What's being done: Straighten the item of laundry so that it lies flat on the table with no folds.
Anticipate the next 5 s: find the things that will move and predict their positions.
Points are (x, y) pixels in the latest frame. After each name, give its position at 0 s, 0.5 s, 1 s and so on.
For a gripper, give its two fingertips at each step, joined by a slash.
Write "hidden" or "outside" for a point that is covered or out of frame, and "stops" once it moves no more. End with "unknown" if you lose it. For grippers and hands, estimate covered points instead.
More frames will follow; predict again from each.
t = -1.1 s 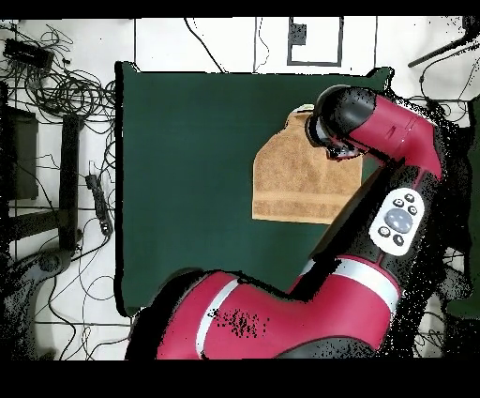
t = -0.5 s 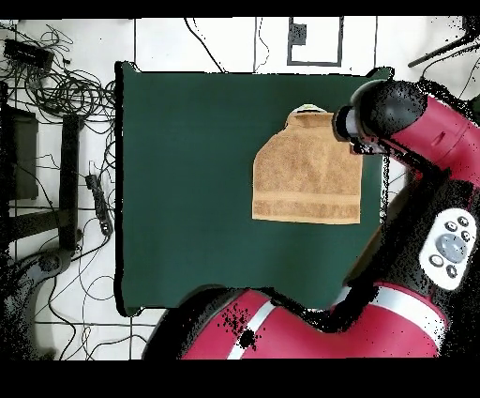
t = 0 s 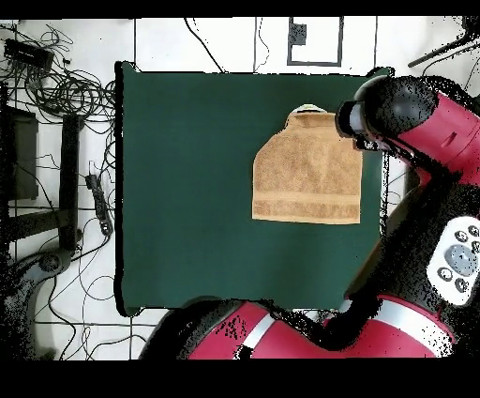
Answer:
gripper: (372, 124)/(372, 142) (356, 123)/(355, 142) (344, 118)/(344, 136) (338, 121)/(337, 139) (314, 125)/(312, 143) (297, 124)/(295, 142) (299, 125)/(296, 143) (296, 137)/(294, 153) (296, 148)/(294, 165) (298, 139)/(297, 155) (301, 117)/(298, 134)

